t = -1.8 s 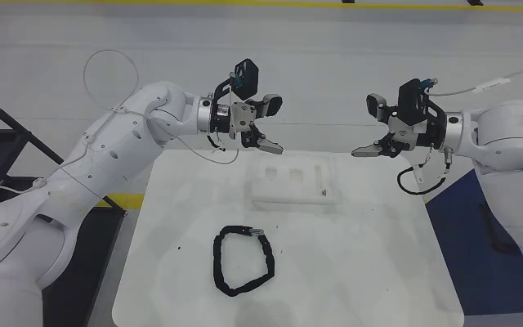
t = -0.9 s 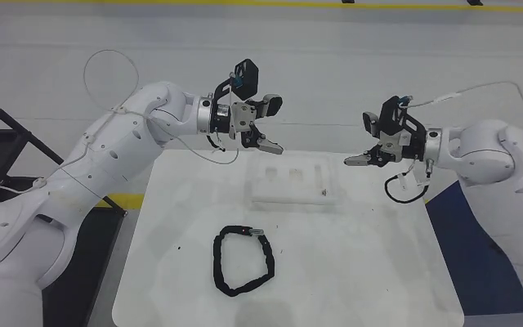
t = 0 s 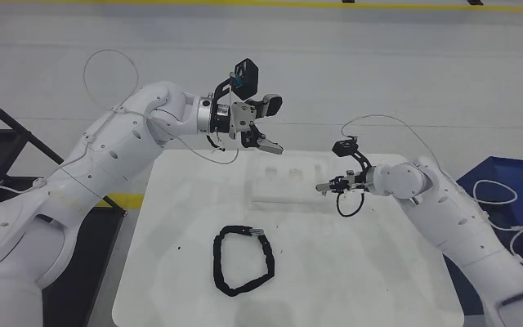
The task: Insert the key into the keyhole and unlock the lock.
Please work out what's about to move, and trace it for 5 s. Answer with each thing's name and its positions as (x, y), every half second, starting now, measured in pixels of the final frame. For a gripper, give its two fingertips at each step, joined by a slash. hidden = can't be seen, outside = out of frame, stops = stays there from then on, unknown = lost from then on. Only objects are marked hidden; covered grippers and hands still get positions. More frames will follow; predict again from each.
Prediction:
small metal key: (324, 193) (324, 193) (324, 193) hidden hidden hidden (324, 193) (324, 187) (329, 176) (339, 171) (350, 169)
robot's right gripper: (315, 188)/(345, 179) (305, 189)/(338, 184) (305, 189)/(338, 184) (302, 195)/(337, 191) (307, 194)/(331, 193) (315, 195)/(326, 194) (320, 194)/(324, 194) (323, 187)/(324, 187) (324, 174)/(324, 174) (342, 174)/(343, 174) (349, 171)/(349, 171)

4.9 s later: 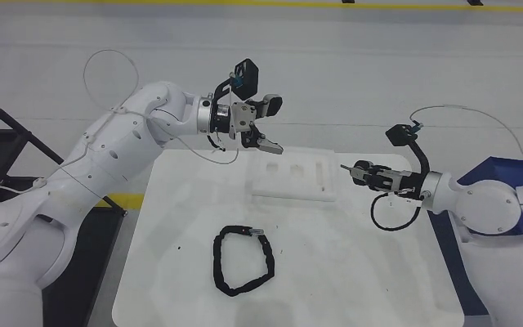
robot's left gripper: (281, 105)/(281, 156) (279, 111)/(281, 163) (265, 157)/(263, 205) (262, 196)/(258, 239) (256, 203)/(249, 245) (256, 203)/(249, 245) (255, 208)/(245, 252) (255, 214)/(242, 257) (258, 216)/(244, 257) (257, 231)/(253, 243) (262, 228)/(262, 229)

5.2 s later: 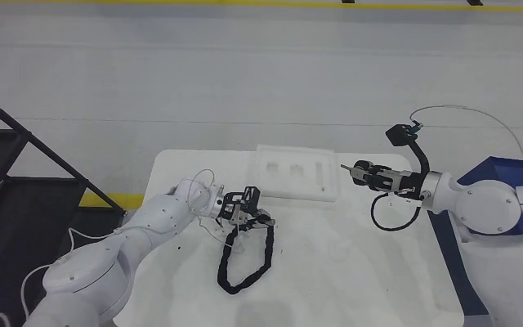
small metal key: (350, 169) (332, 192) (325, 207) (326, 209) stops
black sleeved chain lock: (247, 255) (265, 238) (284, 227) (293, 218) (293, 218) (298, 220) stops
robot's left gripper: (269, 223)/(269, 224) (286, 213)/(285, 214) (297, 208)/(297, 210) (304, 205)/(304, 207) (304, 205)/(304, 207) (312, 203)/(311, 205) (316, 205)/(316, 207) stops
robot's right gripper: (349, 171)/(349, 171) (333, 194)/(333, 194) (325, 208)/(326, 208) (327, 211)/(327, 211) (326, 211)/(327, 210) (331, 213)/(332, 213) (326, 214)/(327, 214) stops

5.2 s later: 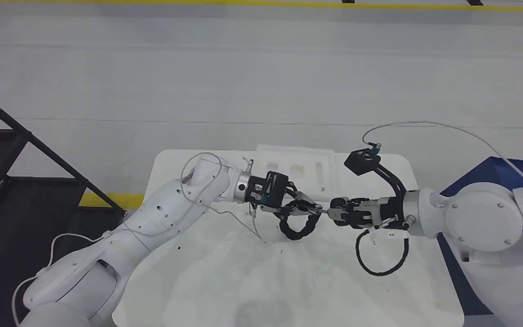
small metal key: (324, 212) (323, 205) (321, 199) (320, 192) (320, 188) (320, 185) (320, 183) (320, 183) (320, 183) (320, 187) (320, 191)
black sleeved chain lock: (299, 220) (297, 218) (295, 216) (293, 214) (293, 214) (293, 214) (293, 213) (293, 211) (293, 211) (293, 213) (293, 216)
robot's left gripper: (316, 209)/(315, 211) (317, 209)/(317, 211) (316, 207)/(316, 209) (307, 195)/(307, 197) (310, 186)/(310, 188) (307, 191)/(307, 192) (307, 193)/(307, 195) (308, 191)/(308, 193) (308, 190)/(308, 191) (307, 190)/(307, 192) (309, 199)/(309, 201)
robot's right gripper: (326, 213)/(327, 212) (324, 212)/(325, 212) (320, 210)/(321, 210) (313, 207)/(340, 178) (319, 233)/(335, 180) (319, 229)/(335, 173) (313, 239)/(322, 176) (313, 236)/(323, 175) (309, 239)/(318, 176) (314, 229)/(325, 167) (322, 227)/(323, 166)

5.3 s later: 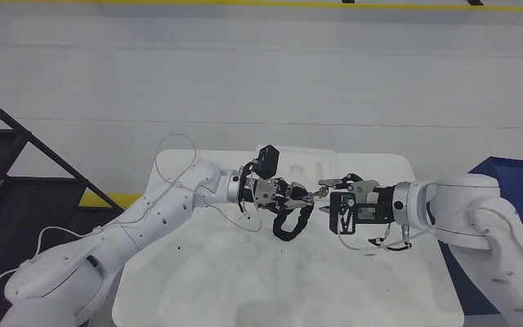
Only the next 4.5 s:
small metal key: (320, 193) (321, 197) (322, 197) (321, 202) (318, 216) (314, 242) (318, 261) stops
black sleeved chain lock: (293, 217) (294, 222) (294, 220) (296, 228) (296, 235) (294, 242) (293, 250) stops
robot's left gripper: (309, 200)/(308, 202) (308, 202)/(308, 204) (309, 204)/(309, 206) (310, 205)/(310, 207) (302, 216)/(301, 217) (300, 249)/(300, 250) (306, 228)/(303, 261) (291, 147)/(290, 192) (270, 86)/(273, 138) (268, 84)/(272, 136)
robot's right gripper: (320, 211)/(321, 180) (317, 201)/(318, 190) (315, 197)/(315, 196) (316, 202)/(316, 201) (322, 219)/(333, 180) (344, 209)/(364, 163) (343, 211)/(362, 164) (337, 191)/(349, 143) (345, 153)/(356, 105) (347, 148)/(357, 102)

